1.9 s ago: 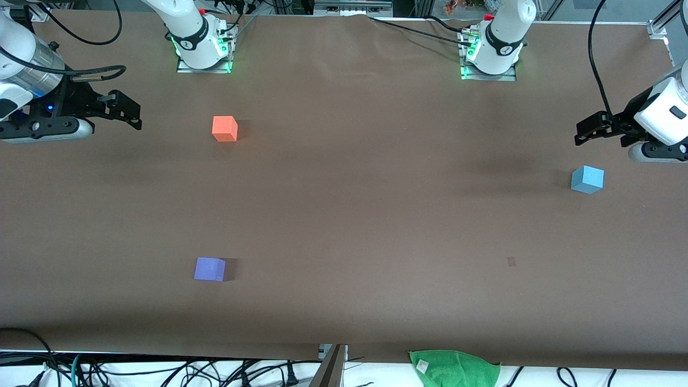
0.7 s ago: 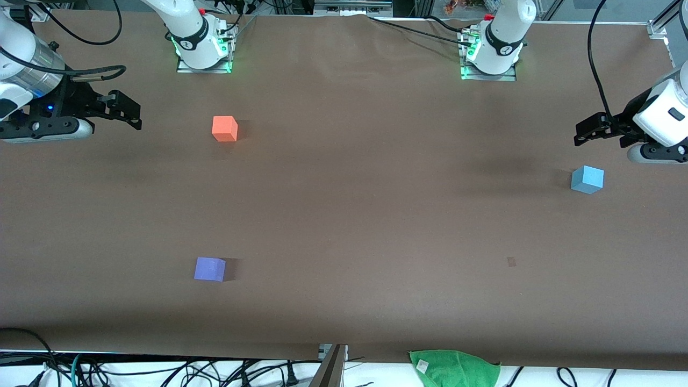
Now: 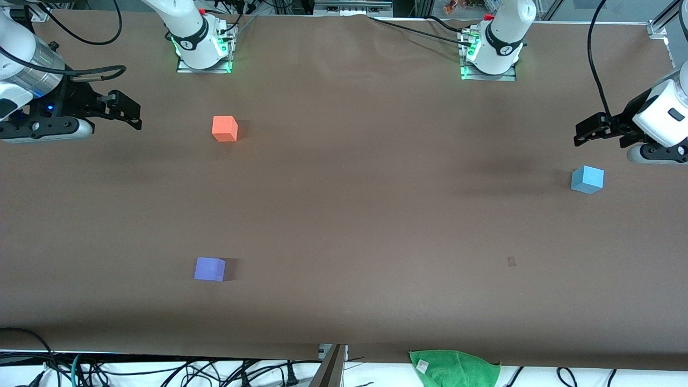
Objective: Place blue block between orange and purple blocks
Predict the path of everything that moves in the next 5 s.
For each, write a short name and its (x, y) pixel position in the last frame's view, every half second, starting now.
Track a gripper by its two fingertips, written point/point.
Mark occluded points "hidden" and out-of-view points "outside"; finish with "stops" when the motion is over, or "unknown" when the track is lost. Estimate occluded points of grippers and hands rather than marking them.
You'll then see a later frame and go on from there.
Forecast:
robot's left gripper: (577, 142)/(619, 143) (577, 142)/(619, 143) (578, 142)/(620, 143) (580, 142)/(621, 143) (584, 142)/(626, 143) (585, 142)/(627, 142) (585, 141)/(626, 142) (585, 141)/(626, 142) (584, 141)/(626, 142) (582, 140)/(624, 142) (590, 157)/(631, 161)

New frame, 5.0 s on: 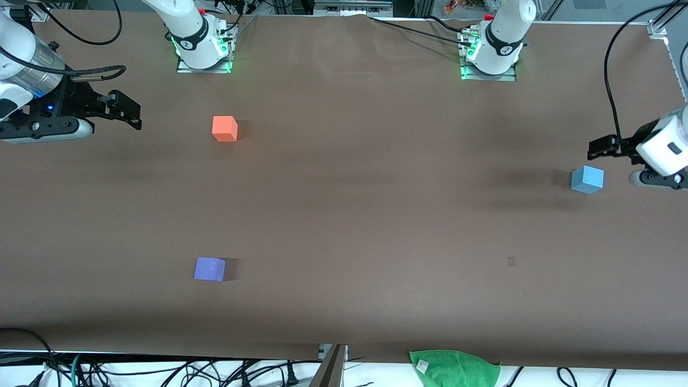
light blue block: (587, 180) (587, 180) (587, 180) (587, 180) (584, 180) (580, 191) hidden hidden hidden (357, 190) (357, 190)
robot's left gripper: (590, 157)/(631, 161) (578, 173)/(614, 179) (587, 167)/(620, 175) (581, 168)/(611, 177) (574, 172)/(601, 181) (577, 185)/(597, 192) (515, 182)/(535, 188) (388, 183)/(407, 183) (346, 188)/(365, 187) (375, 187)/(408, 182) (508, 188)/(547, 179)
robot's right gripper: (97, 130)/(139, 126) (97, 130)/(139, 126) (97, 130)/(139, 126) (97, 130)/(139, 126) (97, 130)/(139, 126) (97, 130)/(139, 126) (99, 129)/(140, 127) (96, 130)/(138, 129) (110, 151)/(151, 149) (147, 172)/(184, 169) (239, 175)/(273, 174)

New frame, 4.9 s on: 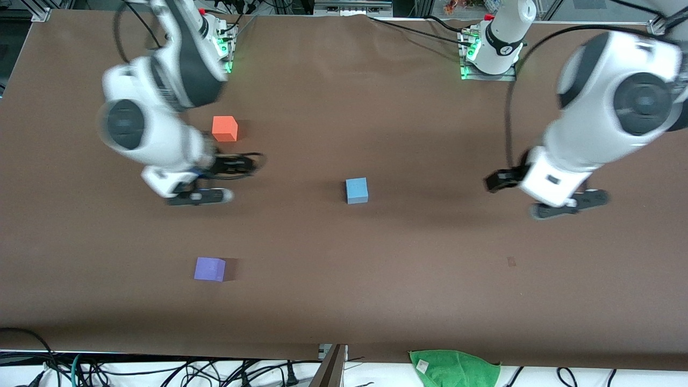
light blue block: (357, 190) (357, 190) (357, 190) (357, 190) (357, 190) (358, 191) (319, 207) (247, 204) (222, 192) stops
robot's left gripper: (494, 187)/(532, 179) (536, 184)/(579, 178) (547, 167)/(591, 163) (563, 167)/(608, 162) (564, 166)/(609, 161) (565, 166)/(609, 161) (566, 166)/(610, 161) (564, 165)/(608, 160) (558, 163)/(601, 161) (561, 161)/(604, 161) (565, 157)/(609, 158)
robot's right gripper: (217, 174)/(251, 172) (329, 169)/(359, 171) (335, 176)/(363, 177) (342, 182)/(371, 181) (345, 185)/(372, 182) (351, 187)/(368, 185) (318, 201)/(336, 199) (223, 202)/(241, 200) (215, 185)/(232, 183) (210, 187)/(228, 185) (203, 189)/(231, 187)

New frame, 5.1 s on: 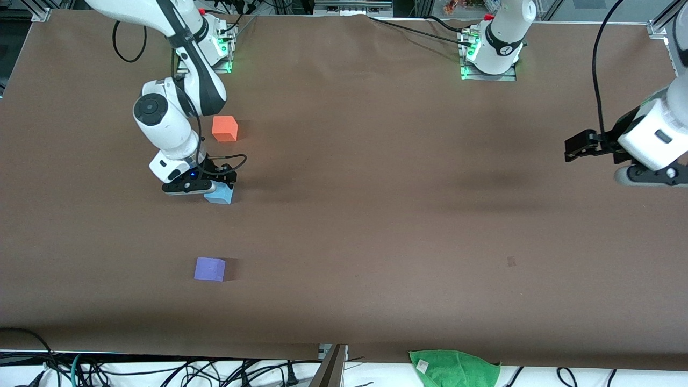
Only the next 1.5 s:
robot's left gripper: (568, 157)/(613, 158) (587, 131)/(632, 132) (567, 147)/(609, 148) (585, 161)/(628, 160)
robot's right gripper: (202, 189)/(231, 187) (180, 180)/(213, 176) (143, 143)/(183, 138) (114, 121)/(156, 114)

